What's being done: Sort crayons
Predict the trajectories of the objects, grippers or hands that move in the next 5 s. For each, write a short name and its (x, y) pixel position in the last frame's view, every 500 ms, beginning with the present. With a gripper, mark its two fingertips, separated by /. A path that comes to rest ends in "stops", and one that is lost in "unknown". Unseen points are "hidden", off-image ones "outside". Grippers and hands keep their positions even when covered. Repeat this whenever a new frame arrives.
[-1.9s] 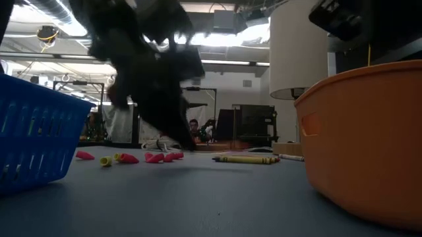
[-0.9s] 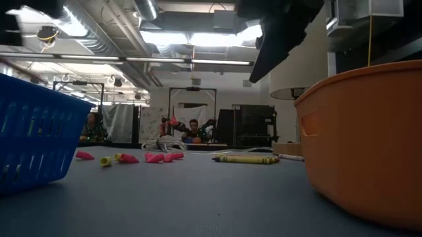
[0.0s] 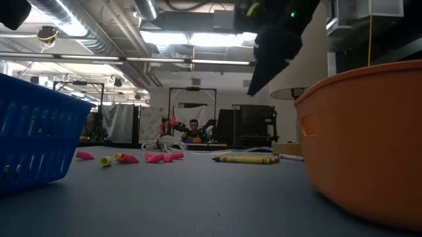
yellow-green crayon: (256, 158) (256, 158) (256, 158) (256, 158) (256, 158) (256, 158) (257, 158) (257, 158) (257, 158) (255, 145) (262, 114)
robot's left gripper: outside outside outside outside outside outside outside outside (52, 51)/(54, 44) (112, 42)/(113, 38) (119, 96)/(122, 96)
robot's right gripper: (250, 88)/(251, 87) (252, 132)/(252, 129) (249, 141)/(249, 139) (244, 150)/(245, 147) (242, 149)/(243, 145) (243, 149)/(244, 145) (255, 153)/(255, 148) (251, 161)/(251, 156) (252, 160)/(252, 160) (250, 147)/(250, 147) (255, 112)/(255, 113)

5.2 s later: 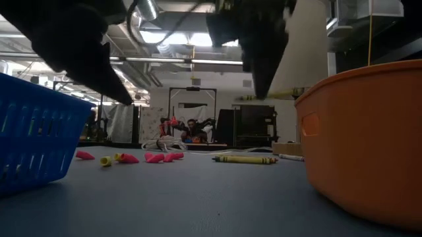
yellow-green crayon: (270, 96) (359, 13) hidden hidden hidden hidden hidden hidden hidden hidden hidden
robot's left gripper: (129, 103)/(131, 104) (150, 94)/(149, 93) (146, 96)/(145, 96) (146, 96)/(145, 96) (146, 96)/(145, 95) stops
robot's right gripper: (263, 90)/(263, 91) (346, 4)/(345, 6) outside outside outside/(317, 15) (306, 99)/(298, 97) (254, 132)/(254, 130) (243, 147)/(243, 146) (242, 147)/(243, 146) (242, 157)/(243, 155) (242, 157)/(242, 156)

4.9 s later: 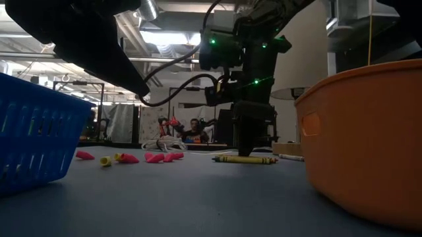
orange crayon: (251, 159) (251, 159) (208, 119) (166, 80) (123, 41) (107, 4) hidden hidden hidden hidden hidden
robot's left gripper: (148, 94)/(147, 93) (148, 94)/(147, 93) (155, 84)/(155, 81) outside outside outside outside outside outside outside outside
robot's right gripper: (242, 157)/(242, 155) (242, 157)/(242, 156) (222, 140)/(222, 140) (167, 100)/(168, 101) (116, 15)/(116, 16) outside outside outside outside outside outside

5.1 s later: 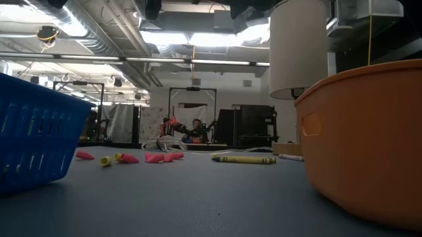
robot's right gripper: outside outside outside (147, 67)/(149, 79) (192, 115)/(194, 117) (220, 129)/(219, 129) (238, 148)/(236, 147) (237, 157)/(235, 153) (237, 156)/(235, 153) (222, 151)/(222, 147) (224, 157)/(224, 154)

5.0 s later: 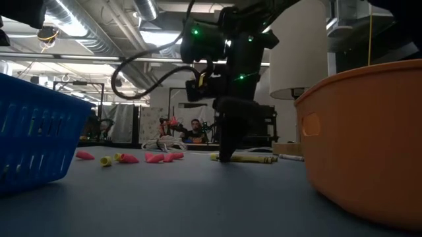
yellow-green crayon: (244, 159) (244, 159) (251, 149) (281, 95) (311, 42) (344, 18) (378, 38) hidden hidden hidden hidden
robot's left gripper: outside outside outside (27, 76)/(25, 72) (31, 75)/(30, 71) (31, 75)/(29, 71) (31, 74)/(30, 70) (31, 74)/(30, 70) (54, 66)/(54, 62) (72, 57)/(73, 52) (79, 52)/(80, 47)
robot's right gripper: (224, 157)/(224, 154) (227, 161)/(227, 159) (227, 161)/(227, 161) (232, 152)/(232, 152) (230, 59)/(229, 62) outside (369, 31)/(364, 35) (377, 27)/(361, 38) (388, 55)/(353, 67) (318, 44)/(306, 46) (257, 91)/(257, 91)

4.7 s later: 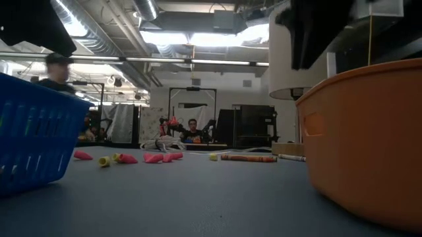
yellow-green crayon: (253, 159) (253, 159) (253, 159) (255, 158) (256, 158) (258, 157) (262, 134) (267, 106) hidden hidden hidden
robot's left gripper: (72, 56)/(73, 51) (79, 52)/(80, 47) (80, 50)/(81, 45) (80, 49)/(81, 43) (80, 49)/(81, 43) (80, 49)/(81, 43) (105, 48)/(107, 44) (146, 73)/(148, 69) (170, 71)/(170, 67) (226, 33)/(228, 28) (235, 47)/(236, 43)
robot's right gripper: (305, 61)/(297, 62) (244, 110)/(246, 110) (243, 144)/(245, 143) (244, 148)/(246, 148) (253, 156)/(255, 154) (254, 155)/(255, 155) (256, 150)/(256, 150) (261, 107)/(260, 107) (354, 31)/(351, 34) outside outside

